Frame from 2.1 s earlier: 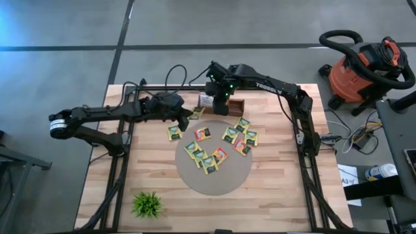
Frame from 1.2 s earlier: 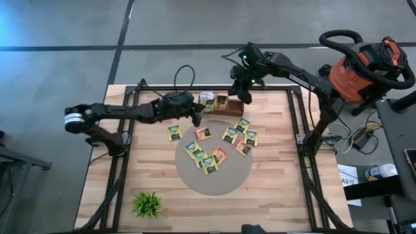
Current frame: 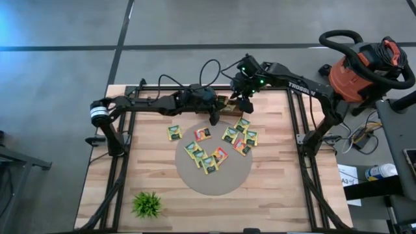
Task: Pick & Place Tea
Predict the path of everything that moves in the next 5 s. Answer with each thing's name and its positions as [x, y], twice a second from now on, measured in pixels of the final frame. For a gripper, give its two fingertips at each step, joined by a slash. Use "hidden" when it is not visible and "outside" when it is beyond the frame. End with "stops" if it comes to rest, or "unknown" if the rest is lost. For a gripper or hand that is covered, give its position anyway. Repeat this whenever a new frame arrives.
green and yellow tea bag: [228, 105] [230, 105] [233, 103] [235, 102] stops
robot's left gripper: [225, 106]/[225, 106] [225, 104]/[225, 105] [211, 103]/[215, 107] [197, 101]/[201, 105] [182, 107]/[186, 110] [180, 109]/[184, 112] [181, 108]/[185, 110] [178, 119]/[183, 121] [171, 124]/[174, 128] [166, 129]/[166, 135] [173, 134]/[174, 139]
robot's right gripper: [231, 105]/[231, 100] [232, 103]/[232, 103] [237, 100]/[237, 100] [237, 101]/[237, 100] [239, 102]/[239, 102] [237, 102]/[238, 100] [236, 97]/[237, 91] [234, 93]/[235, 87] [234, 102]/[235, 96] [224, 97]/[225, 92] [218, 105]/[220, 100]

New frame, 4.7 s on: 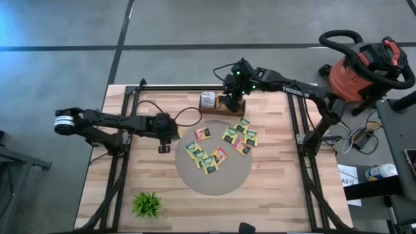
green and yellow tea bag: [174, 133] hidden hidden [186, 133] [186, 133] [186, 134] [188, 134] [190, 134] [191, 133] [193, 132] [207, 121]
robot's left gripper: [173, 133]/[173, 138] [176, 134]/[178, 139] [186, 133]/[190, 133] [184, 121]/[188, 124] [179, 126]/[181, 131] [178, 133]/[180, 138] [180, 134]/[183, 138] [183, 133]/[186, 137] [185, 134]/[188, 138] [189, 133]/[192, 137] [190, 133]/[193, 136]
robot's right gripper: [221, 101]/[222, 95] [217, 106]/[218, 100] [215, 105]/[217, 99] [214, 107]/[216, 101] [201, 126]/[203, 121] [196, 130]/[200, 127] [196, 128]/[200, 126] [197, 132]/[201, 130] [198, 132]/[202, 129] [198, 132]/[201, 130] [198, 129]/[198, 129]

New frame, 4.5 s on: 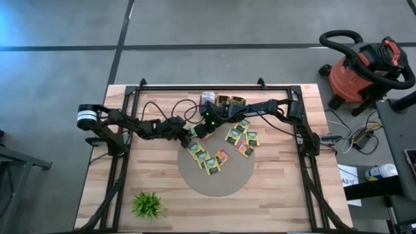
green and yellow tea bag: [193, 132] [207, 121] [222, 110] [234, 101] [234, 102] stops
robot's left gripper: [189, 133]/[192, 137] [190, 133]/[193, 136] [191, 126]/[193, 129] [189, 119]/[192, 121] [189, 118]/[191, 120] [188, 118]/[191, 120] [188, 118]/[191, 119] [188, 118]/[191, 120] [190, 126]/[192, 128] [192, 131]/[195, 133] [201, 135]/[203, 138]
robot's right gripper: [198, 132]/[201, 130] [198, 129]/[198, 129] [215, 116]/[215, 116] [240, 100]/[240, 100] [241, 103]/[241, 103] [239, 104]/[239, 103] [239, 99]/[239, 95] [248, 101]/[249, 97] [243, 121]/[245, 118] [223, 130]/[225, 128] [213, 131]/[217, 129]

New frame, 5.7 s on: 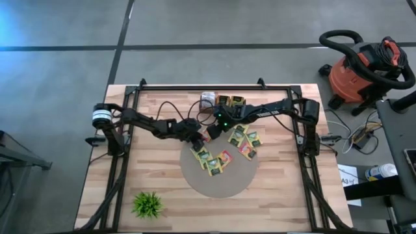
red and yellow tea bag: [206, 135] [206, 135] [207, 131] [211, 122] [217, 113] [222, 104] [224, 103] [224, 102] [224, 102] hidden [224, 102]
robot's left gripper: [202, 136]/[205, 140] [203, 135]/[206, 139] [203, 134]/[206, 138] [197, 123]/[201, 126] [194, 115]/[196, 118] [193, 115]/[196, 118] [192, 115]/[195, 118] [189, 118]/[192, 120] [187, 134]/[190, 137] [191, 142]/[194, 144] [208, 156]/[211, 160]
robot's right gripper: [210, 133]/[215, 130] [209, 133]/[212, 131] [209, 131]/[209, 131] [219, 115]/[219, 115] [226, 101]/[226, 101] [225, 104]/[225, 104] [225, 106]/[225, 105] [225, 103]/[225, 98] [223, 114]/[224, 108] [219, 143]/[218, 138] [224, 157]/[225, 152]

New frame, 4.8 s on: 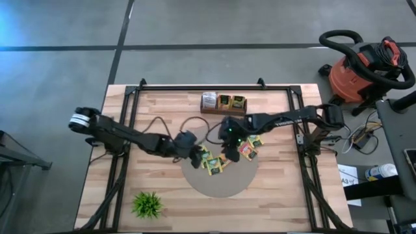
green and yellow tea bag: [214, 166] [214, 166] [214, 166] [214, 166] [214, 167] [214, 167] [215, 168] [222, 162] [231, 156] [234, 153] [232, 149]
robot's left gripper: [202, 149]/[205, 152] [210, 160]/[213, 165] [209, 161]/[209, 166] [209, 160]/[209, 166] [209, 162]/[208, 168] [209, 165]/[209, 171] [211, 165]/[211, 171] [213, 170]/[213, 176] [225, 150]/[226, 156] [232, 146]/[232, 152] [229, 148]/[229, 154]
robot's right gripper: [222, 153]/[222, 148] [225, 165]/[226, 160] [220, 171]/[224, 168] [220, 171]/[224, 168] [221, 175]/[225, 172] [217, 172]/[221, 170] [218, 173]/[221, 171] [226, 170]/[226, 170] [244, 160]/[244, 160] [241, 155]/[241, 154] [238, 153]/[238, 153]

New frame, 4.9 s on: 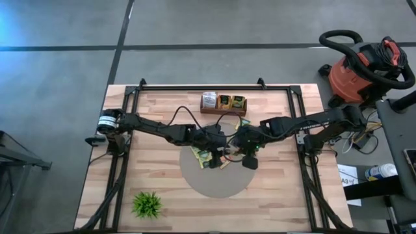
green and yellow tea bag: [231, 150] [234, 145] [231, 139] [224, 134] [218, 128] [217, 123] [220, 120] [236, 103] stops
robot's left gripper: [229, 148]/[229, 154] [229, 149]/[229, 150] [226, 136]/[226, 137] [220, 128]/[220, 128] [220, 128]/[220, 128] [219, 126]/[219, 127] [216, 125]/[218, 129] [208, 136]/[210, 140] [194, 130]/[197, 133] [181, 129]/[183, 132] [181, 130]/[183, 133]
robot's right gripper: [238, 153]/[238, 153] [239, 151]/[239, 151] [241, 132]/[243, 126] [227, 129]/[229, 120] [221, 130]/[223, 123] [224, 127]/[224, 127] [229, 121]/[229, 121] [249, 102]/[249, 102] [242, 99]/[242, 99] [246, 101]/[246, 101] [244, 104]/[244, 104]

